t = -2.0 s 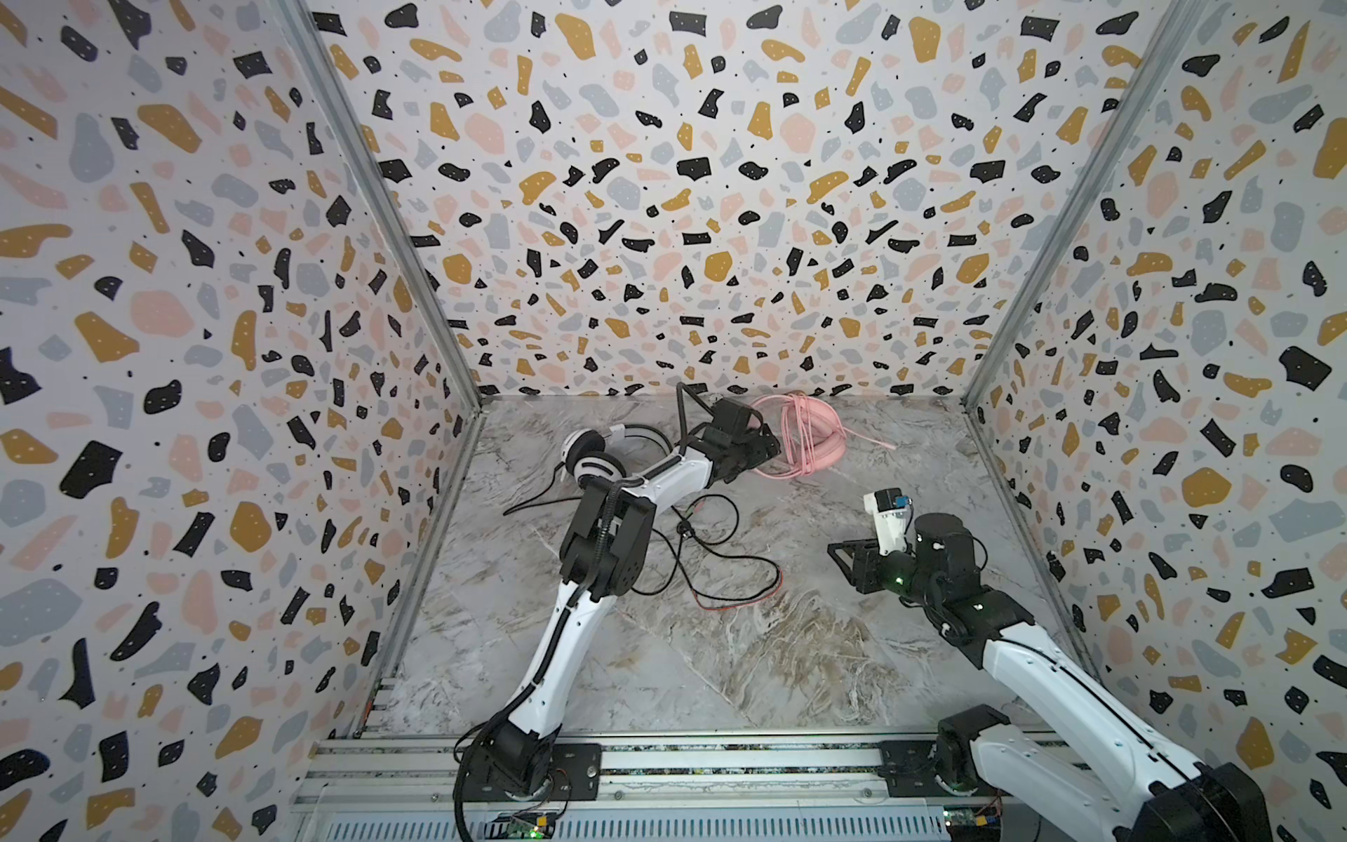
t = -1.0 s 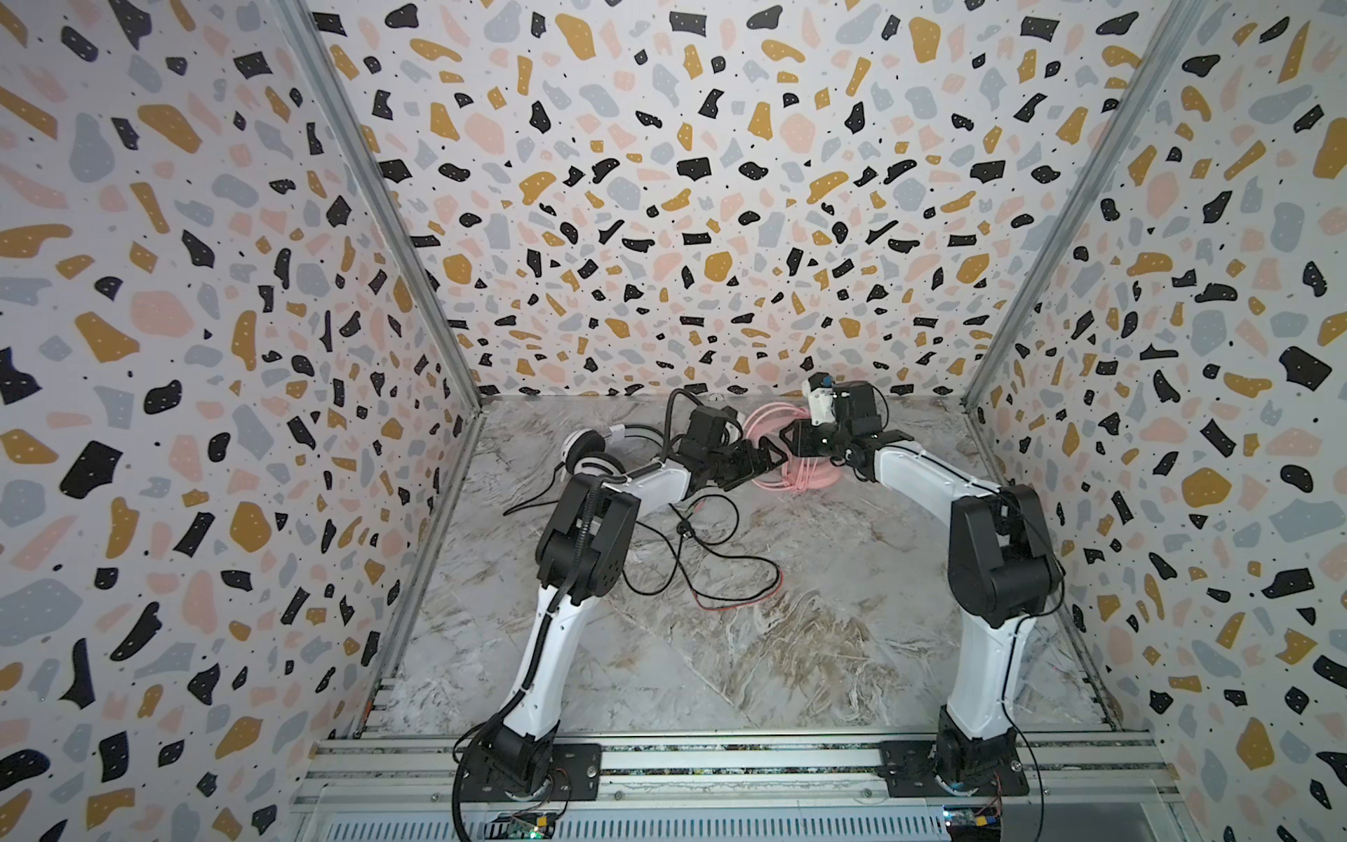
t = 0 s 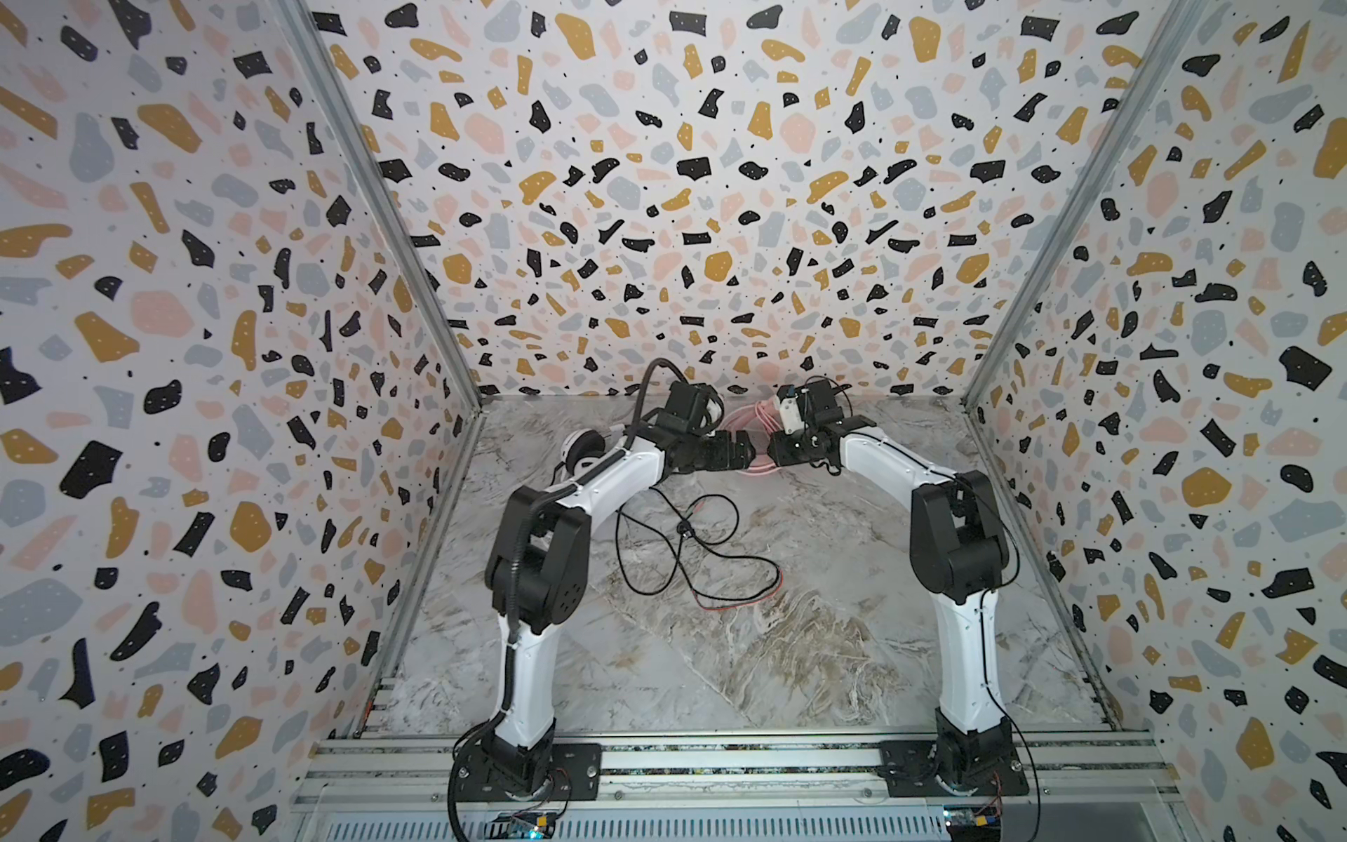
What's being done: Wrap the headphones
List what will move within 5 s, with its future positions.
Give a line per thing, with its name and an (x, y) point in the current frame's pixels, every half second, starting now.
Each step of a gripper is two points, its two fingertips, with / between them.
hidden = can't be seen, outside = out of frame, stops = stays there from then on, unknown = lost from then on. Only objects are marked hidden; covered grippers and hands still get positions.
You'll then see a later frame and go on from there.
white and black wired headphones: (615, 459) (615, 459) (615, 459) (615, 459) (613, 461) (611, 463) (615, 470) (621, 479) (623, 482) (631, 482) (631, 453)
robot's left gripper: (713, 458)/(756, 456) (578, 433)/(628, 425) (651, 424)/(692, 433) (651, 403)/(684, 430) (624, 414)/(651, 434) (613, 426)/(638, 442) (590, 434)/(594, 435) (564, 480)/(599, 477) (551, 464)/(588, 464) (573, 480)/(583, 480) (582, 475)/(584, 474)
robot's right gripper: (768, 448)/(782, 446) (752, 493)/(766, 487) (760, 536)/(773, 531) stops

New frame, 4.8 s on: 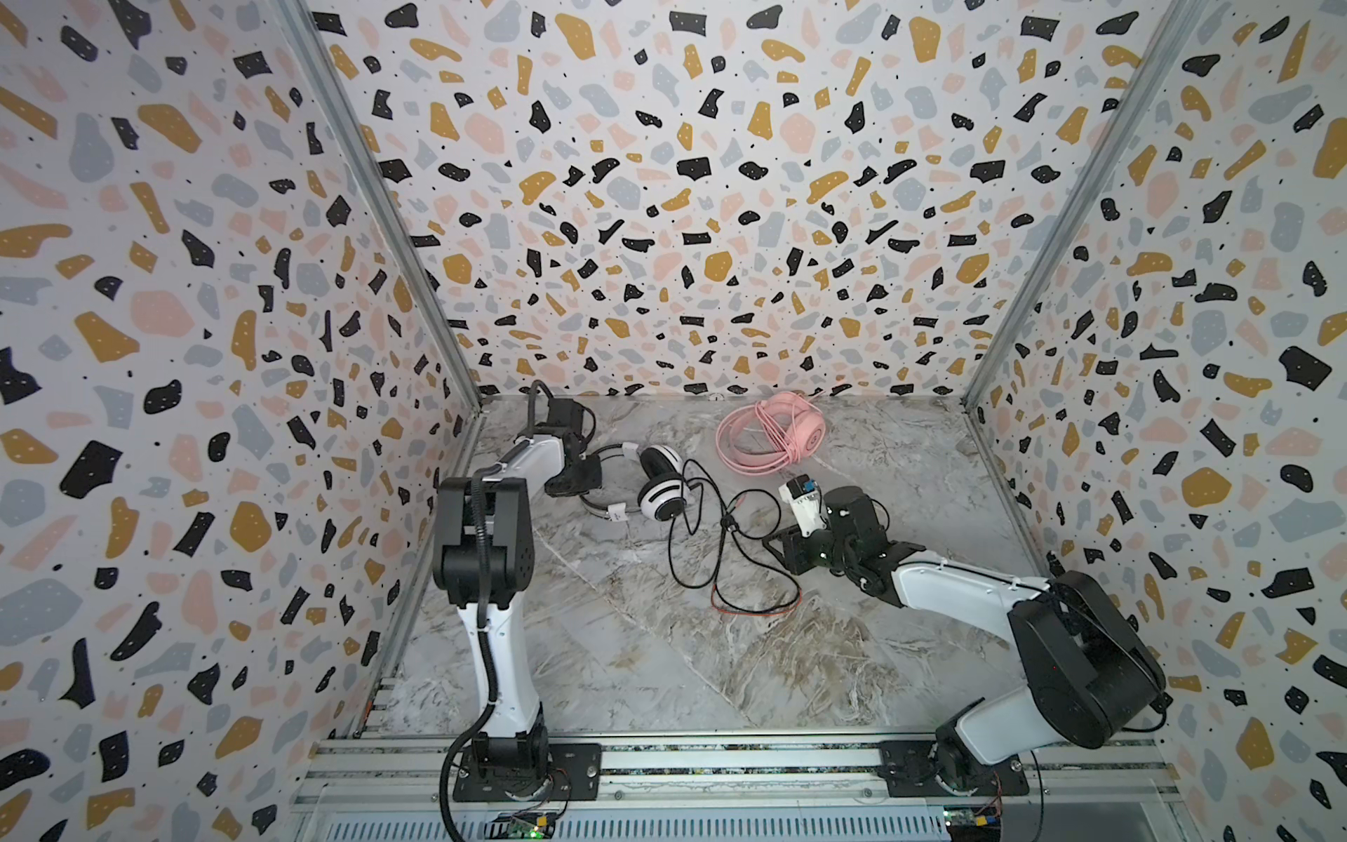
white and black wired headphones: (642, 482) (615, 410) (613, 396) (620, 413) (620, 416) (611, 411) (648, 426) (703, 482) (698, 505) (703, 521) (715, 525)
robot's left gripper: (586, 488)/(588, 488) (539, 405)/(541, 405) (537, 389)/(540, 388) (542, 396)/(545, 396) (540, 398)/(543, 398) (513, 407)/(516, 407) (575, 417)/(578, 416) (643, 463)/(646, 463) (619, 467)/(621, 468) (647, 486)/(649, 487) (670, 502)/(671, 503)
robot's right gripper: (761, 540)/(773, 535) (763, 540)/(775, 535) (741, 523)/(759, 512) (685, 541)/(703, 528) (706, 526)/(707, 526) (803, 494)/(804, 494) (734, 554)/(735, 553) (755, 495)/(756, 494) (783, 488)/(784, 487) (781, 478)/(782, 478) (804, 472)/(805, 472)

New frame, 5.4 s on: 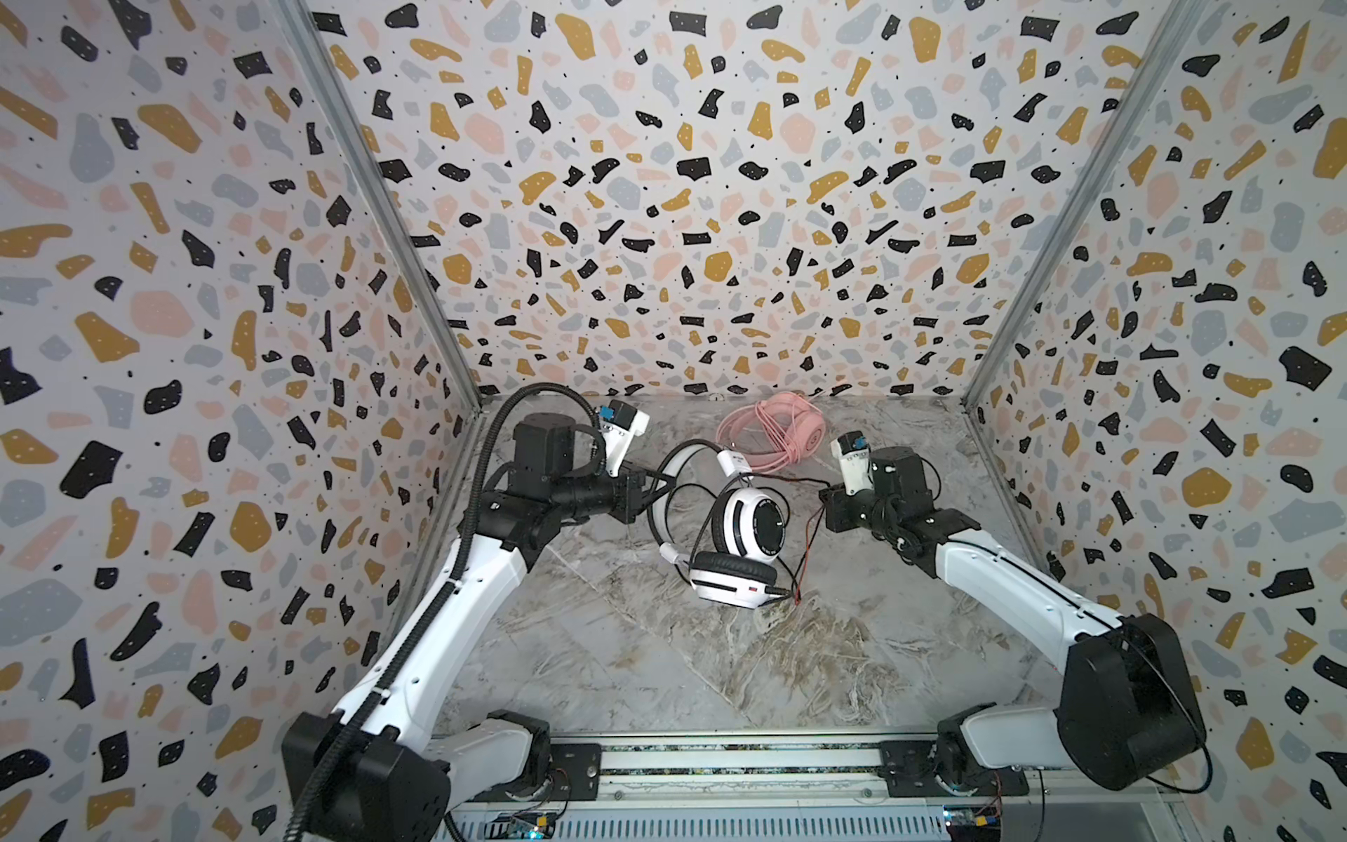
white and black wired headphones: (724, 528) (724, 461) (724, 394) (724, 361) (725, 333) (724, 325) (703, 296) (628, 307) (617, 382) (668, 465) (730, 547)
robot's left gripper: (673, 482)/(675, 483) (673, 435)/(674, 435) (664, 367)/(665, 367) (665, 338)/(666, 338) (662, 305)/(663, 305) (664, 302)/(666, 302) (639, 286)/(641, 286) (554, 329)/(556, 328) (540, 397)/(542, 395) (637, 458)/(640, 458) (677, 492)/(679, 493)
robot's right gripper: (820, 491)/(820, 491) (782, 489)/(782, 489) (722, 488)/(730, 482) (694, 506)/(699, 497) (735, 533)/(744, 522) (692, 535)/(702, 515) (705, 562)/(705, 562) (722, 583)/(722, 583) (752, 524)/(752, 523) (805, 421)/(805, 421) (802, 401)/(802, 401)

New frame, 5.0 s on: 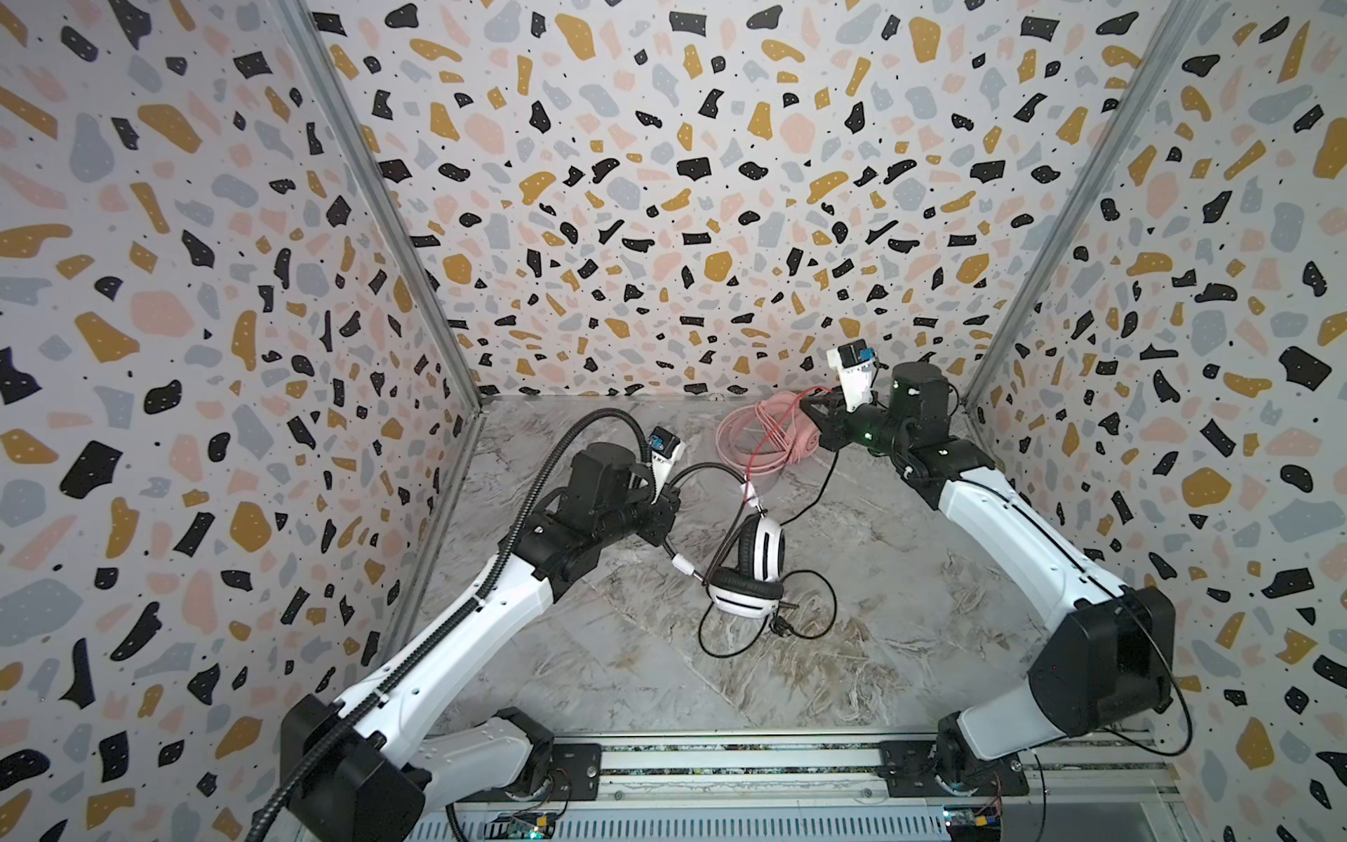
white and black wired headphones: (730, 547) (737, 541) (758, 518) (769, 472) (738, 422) (642, 361) (610, 370) (693, 472) (734, 523) (749, 535) (768, 514)
robot's left gripper: (677, 492)/(679, 493) (679, 476)/(681, 478) (691, 459)/(693, 460) (711, 401)/(712, 402) (660, 346)/(662, 346) (553, 332)/(555, 330) (520, 389)/(522, 387) (637, 441)/(640, 441) (676, 470)/(678, 471) (694, 469)/(696, 470) (707, 453)/(709, 454)
robot's right gripper: (802, 401)/(802, 401) (801, 440)/(801, 440) (789, 443)/(790, 443) (726, 483)/(728, 481) (707, 507)/(708, 506) (730, 546)/(730, 546) (749, 558)/(750, 557) (800, 449)/(800, 448) (846, 429)/(847, 429) (796, 460)/(797, 459) (763, 468)/(763, 468)

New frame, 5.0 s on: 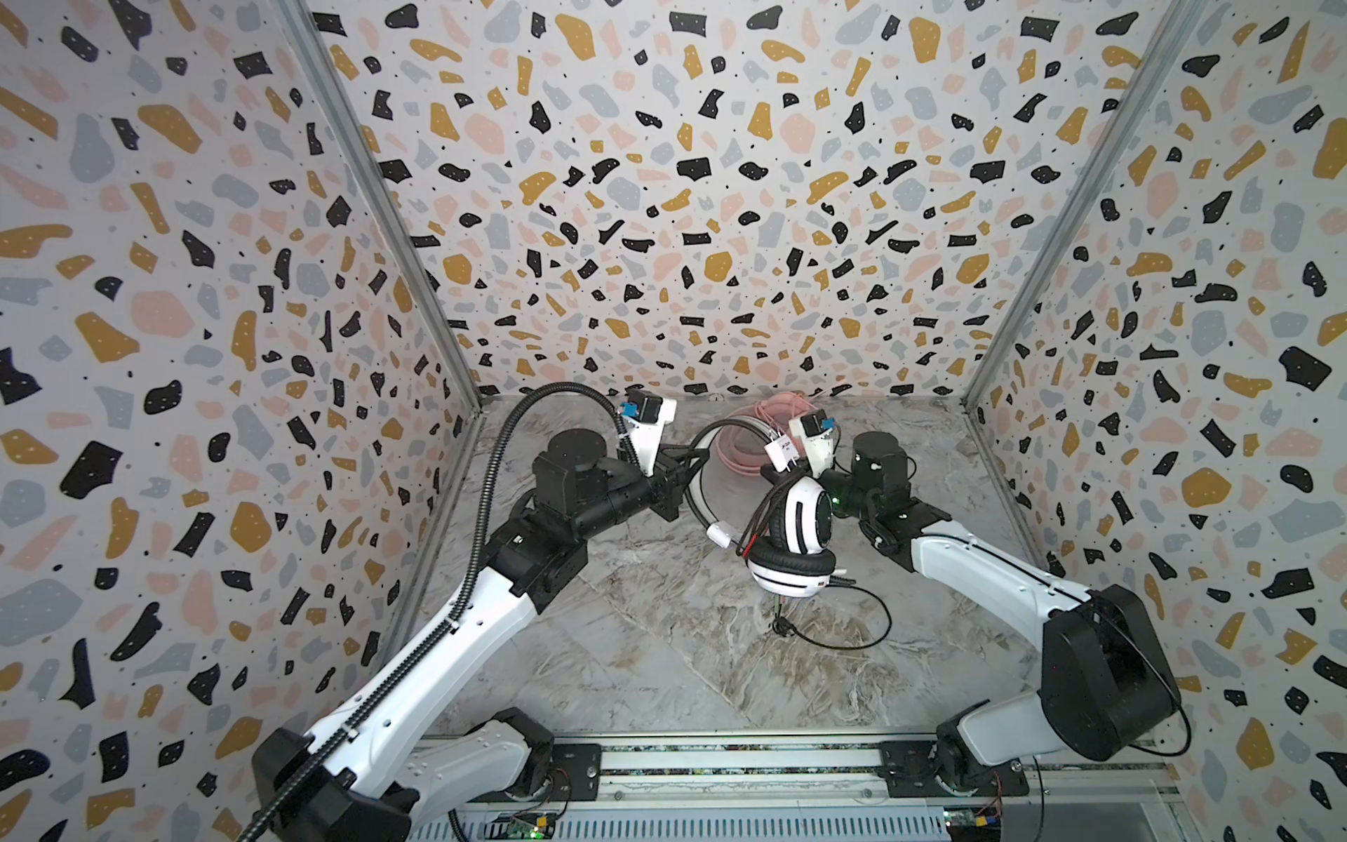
white and black wired headphones: (768, 514) (777, 484) (787, 459) (789, 440) (770, 372) (723, 356) (659, 373) (659, 419) (703, 482) (714, 526) (723, 549)
robot's left gripper: (707, 453)/(709, 454) (708, 431)/(710, 431) (713, 412)/(715, 412) (719, 396)/(720, 396) (706, 303)/(707, 303) (624, 283)/(626, 282) (539, 362)/(541, 361) (586, 419)/(589, 418) (633, 455)/(636, 456) (650, 481)/(652, 482) (664, 503)/(666, 504)
robot's right gripper: (763, 468)/(763, 468) (732, 478)/(732, 478) (722, 474)/(722, 474) (707, 472)/(708, 472) (703, 506)/(705, 505) (727, 551)/(727, 551) (730, 595)/(730, 595) (740, 525)/(741, 525) (777, 459)/(778, 459) (805, 424)/(805, 424) (816, 417)/(816, 417)

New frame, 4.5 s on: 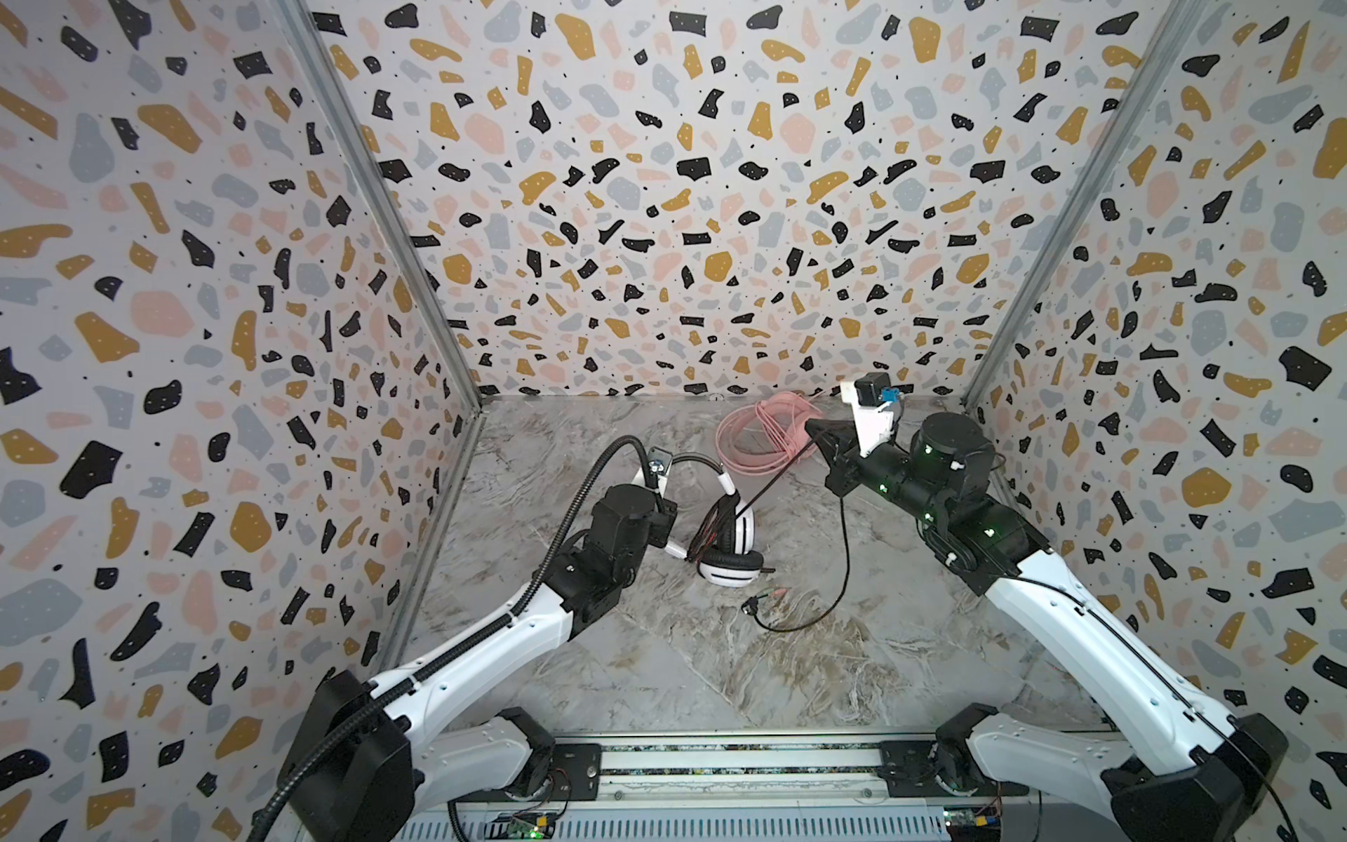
white and black wired headphones: (714, 526) (723, 549) (739, 558) (755, 553) (762, 543) (768, 514) (764, 472) (713, 395) (639, 365) (603, 383) (661, 447)
robot's left gripper: (650, 481)/(652, 482) (664, 503)/(666, 504) (679, 508)/(681, 509) (694, 474)/(696, 475) (699, 463)/(701, 465) (693, 432)/(695, 433) (677, 398)/(680, 399) (636, 357)/(639, 357) (547, 376)/(549, 374) (513, 414)/(514, 412) (589, 465)/(591, 464)
robot's right gripper: (805, 424)/(805, 424) (816, 417)/(816, 417) (798, 439)/(799, 439) (744, 481)/(745, 480) (730, 478)/(734, 472) (717, 494)/(722, 488) (714, 519)/(719, 514) (723, 530)/(723, 530) (715, 557)/(715, 557) (707, 555)/(707, 555) (721, 490)/(721, 490)

